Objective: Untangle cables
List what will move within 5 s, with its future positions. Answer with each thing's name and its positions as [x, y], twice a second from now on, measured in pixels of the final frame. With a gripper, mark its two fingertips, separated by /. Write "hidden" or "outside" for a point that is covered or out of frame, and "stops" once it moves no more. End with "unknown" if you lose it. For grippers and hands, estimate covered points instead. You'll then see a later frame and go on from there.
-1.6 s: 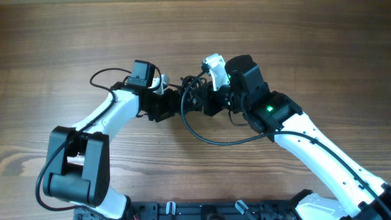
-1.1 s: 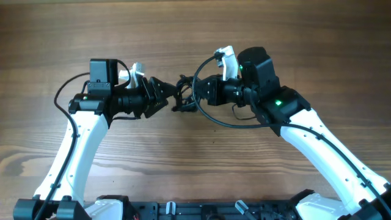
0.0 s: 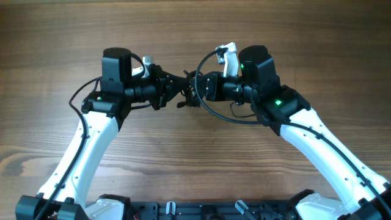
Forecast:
tangled black cable bundle: [191, 90] [191, 89] [198, 105] [219, 139] [213, 137] [180, 111] [175, 105] [162, 87] [163, 89] [164, 98] [162, 119]
robot's left gripper: [187, 83]/[187, 81] [187, 84]/[188, 78] [192, 76]/[193, 76] [164, 107]/[168, 103] [156, 119]/[166, 112] [169, 115]/[179, 111] [167, 108]/[167, 107] [155, 97]/[155, 96] [157, 94]/[157, 93] [155, 90]/[155, 89] [155, 106]/[178, 100]
robot's right gripper: [193, 83]/[193, 83] [191, 82]/[191, 82] [188, 84]/[188, 84] [228, 112]/[236, 113] [226, 142]/[228, 142] [186, 112]/[187, 112] [193, 97]/[197, 98] [190, 118]/[194, 115] [186, 115]/[187, 108] [187, 112]/[189, 110] [195, 112]/[206, 112]

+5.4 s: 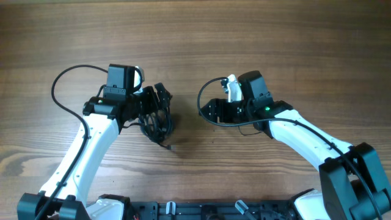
tangled black cable bundle: [157, 123] [161, 122] [168, 121] [178, 123] [207, 118] [234, 113] [204, 115] [198, 116] [201, 109] [203, 97] [206, 86]
robot's left gripper: [144, 106]/[169, 95] [114, 124]/[137, 107] [157, 113]/[169, 103] [139, 112]/[158, 99] [128, 112]/[149, 100] [128, 112]/[149, 99] [128, 112]/[149, 99] [138, 106]/[158, 93] [192, 113]/[213, 104] [215, 100]/[215, 100] [196, 88]/[196, 88]
robot's right gripper: [200, 112]/[215, 113] [204, 113]/[221, 114] [204, 114]/[222, 116] [195, 123]/[212, 127] [211, 108]/[213, 108] [256, 93]/[258, 92] [191, 131]/[210, 114] [207, 94]/[230, 89] [232, 85]/[257, 87] [233, 84]/[258, 85] [221, 78]/[233, 75]

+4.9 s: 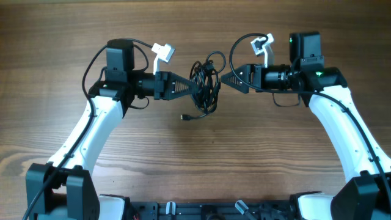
tangled black cable bundle: [205, 86] [201, 86] [170, 95] [154, 99] [158, 103] [169, 106] [152, 103] [140, 101] [176, 104] [179, 108] [182, 113]
robot's left gripper: [198, 88]/[198, 88] [195, 89]/[195, 89] [173, 92]/[173, 92] [132, 98]/[132, 98] [144, 106]/[144, 106] [144, 108]/[144, 108] [142, 114]/[142, 114] [107, 122]/[107, 122] [149, 109]/[149, 109] [161, 111]/[178, 113] [172, 114]/[177, 112]
robot's right gripper: [223, 79]/[237, 77] [203, 77]/[203, 77] [217, 89]/[218, 89] [233, 92]/[244, 94] [181, 91]/[197, 93] [196, 101]/[196, 101] [239, 99]/[239, 99] [284, 88]/[294, 96] [218, 89]/[239, 97] [200, 102]/[215, 102] [199, 117]/[214, 116]

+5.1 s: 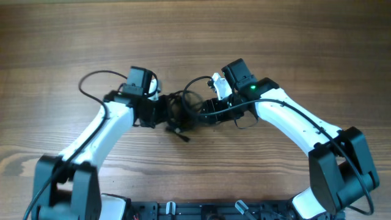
tangled black cable bundle: [182, 114] [196, 114] [201, 116] [198, 116] [200, 118] [199, 116] [189, 105] [189, 102] stops
robot's left gripper: [173, 114]/[174, 114] [195, 119]/[196, 119] [198, 110]/[230, 119] [140, 102]/[169, 91] [139, 109]/[157, 94] [148, 107]/[161, 95] [180, 110]/[181, 108] [179, 119]/[183, 112] [185, 115]/[185, 114] [175, 106]/[175, 106] [147, 97]/[147, 97]
robot's right gripper: [199, 118]/[214, 116] [236, 97]/[251, 101] [242, 95]/[259, 100] [210, 109]/[228, 105] [178, 128]/[204, 119] [190, 120]/[192, 120] [185, 116]/[186, 115] [189, 111]/[191, 111] [190, 111]/[192, 110] [186, 110]/[188, 109] [195, 118]/[196, 117]

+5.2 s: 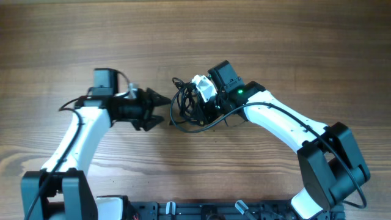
tangled black cable bundle: [189, 103] [189, 104] [187, 101] [188, 99] [190, 99] [194, 96] [203, 95] [214, 98] [205, 110] stops
robot's left gripper: [163, 117]/[170, 101] [180, 119]/[185, 112] [186, 115]/[186, 115] [186, 107]/[186, 107] [185, 104]/[185, 104] [180, 100]/[180, 100] [162, 100]/[162, 100] [148, 107]/[163, 94] [144, 108]/[164, 94] stops
robot's right gripper: [193, 114]/[194, 113] [193, 114]/[194, 114] [193, 115]/[194, 114] [194, 114]/[195, 113] [192, 114]/[194, 114] [193, 107]/[195, 106] [221, 105]/[222, 104] [203, 102]/[226, 95] [167, 115]/[187, 106] [200, 111]/[221, 114] [190, 114]/[196, 119]

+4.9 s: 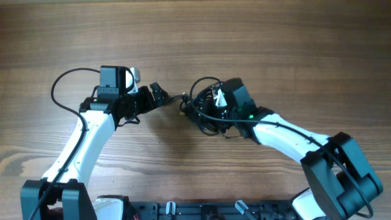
tangled black cable bundle: [205, 111] [205, 111] [205, 111] [205, 111] [206, 117] [193, 119] [191, 117] [176, 108] [166, 103] [172, 106] [177, 106]
robot's left gripper: [144, 106]/[166, 95] [144, 106]/[166, 95] [144, 106]/[166, 95] [144, 106]/[166, 95] [151, 105]/[173, 97] [176, 113]/[192, 109] [187, 113]/[193, 111] [150, 110]/[150, 110] [137, 112]/[138, 112] [138, 114]/[138, 114] [125, 116]/[125, 116]
robot's right gripper: [191, 116]/[196, 120] [190, 107]/[194, 114] [194, 108]/[194, 108] [189, 108]/[192, 111] [199, 125]/[199, 125] [192, 130]/[192, 130] [193, 129]/[193, 129] [202, 108]/[202, 108] [235, 87]/[235, 87] [283, 97]/[283, 98] [297, 96]/[302, 108]

